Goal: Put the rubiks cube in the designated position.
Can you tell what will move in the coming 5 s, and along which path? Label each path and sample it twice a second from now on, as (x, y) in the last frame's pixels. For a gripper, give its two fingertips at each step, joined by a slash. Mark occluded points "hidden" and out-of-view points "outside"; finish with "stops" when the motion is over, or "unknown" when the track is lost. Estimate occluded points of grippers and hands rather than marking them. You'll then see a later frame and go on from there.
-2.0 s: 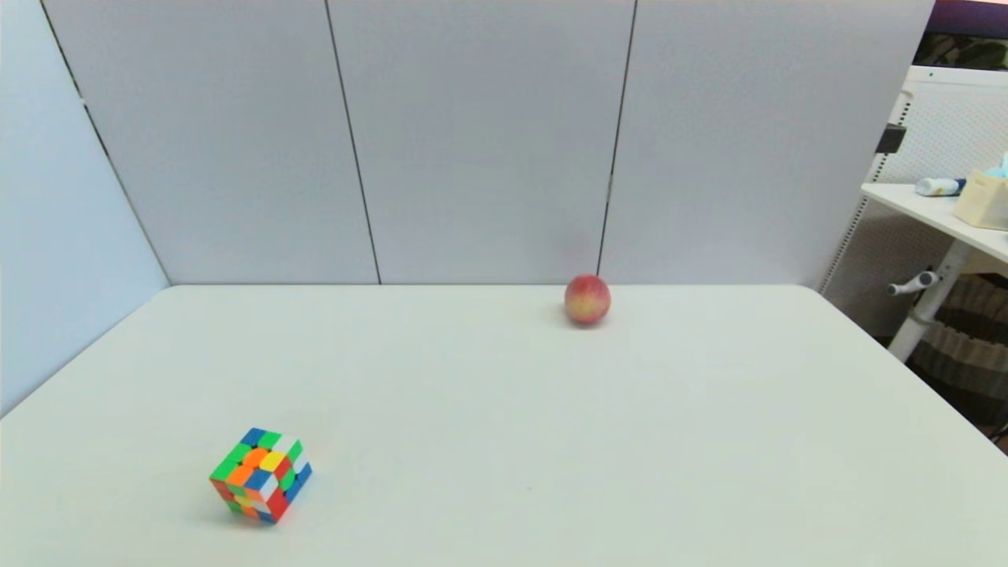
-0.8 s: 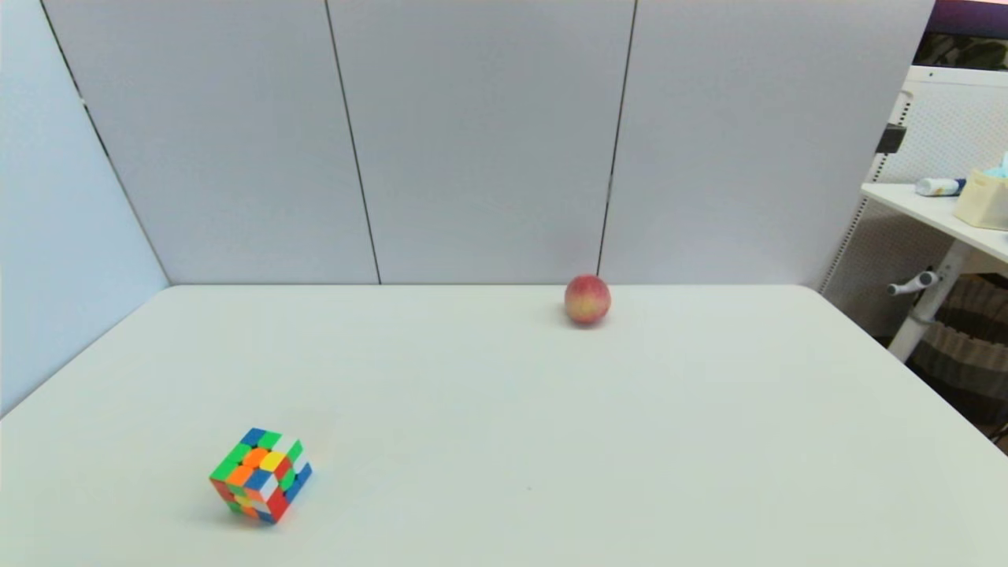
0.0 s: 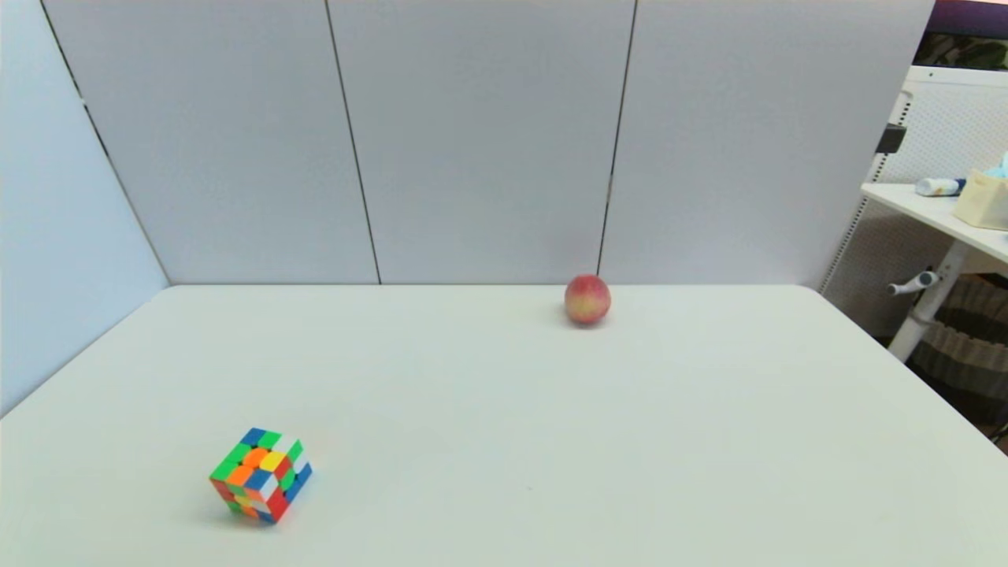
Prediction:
multicolored rubiks cube: (261, 476) (261, 476) (261, 476) (261, 476) (261, 476) (261, 476) (261, 476) (261, 476) (261, 476) (265, 472) (315, 393)
robot's left gripper: outside outside outside/(119, 243) (156, 336)/(245, 383) (208, 394)/(288, 433) (219, 442)/(300, 473) (225, 462)/(303, 495) (230, 473)/(306, 506) (232, 475)/(307, 508) (248, 479)/(292, 500) (256, 459)/(299, 479)

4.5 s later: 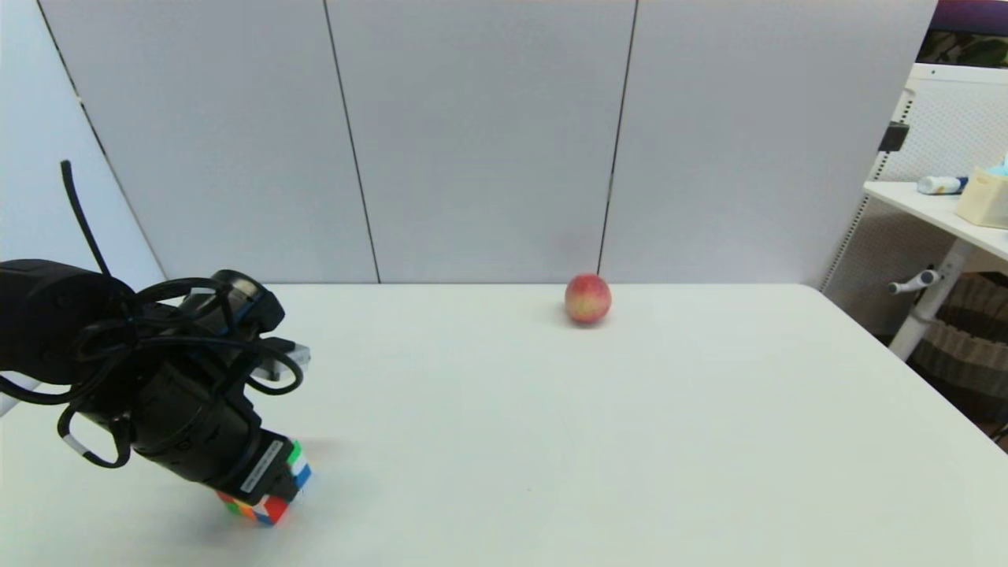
multicolored rubiks cube: (261, 477) (312, 398) (362, 319) (419, 259) (504, 278) (517, 287) (518, 290) (518, 293) (517, 301) stops
robot's left gripper: (248, 479)/(292, 500) (254, 464)/(297, 484) (303, 329)/(345, 345) (418, 252)/(454, 265) (502, 271)/(533, 286) (517, 273)/(547, 286) (518, 279)/(547, 292) (516, 266)/(549, 279) (509, 250)/(555, 269) (419, 111)/(491, 131) (150, 59)/(275, 85)

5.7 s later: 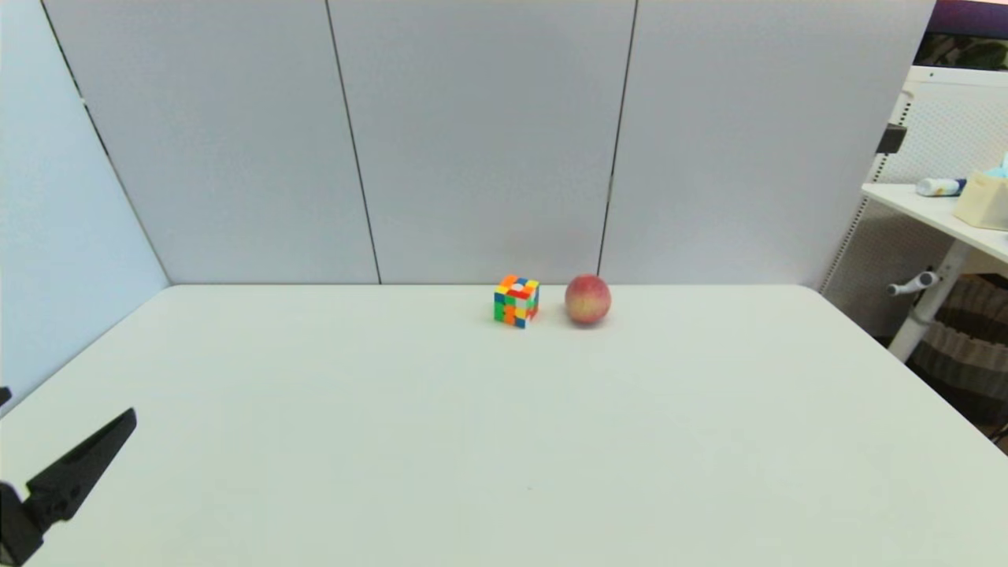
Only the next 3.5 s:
robot's left gripper: outside/(126, 423) outside outside outside outside stops

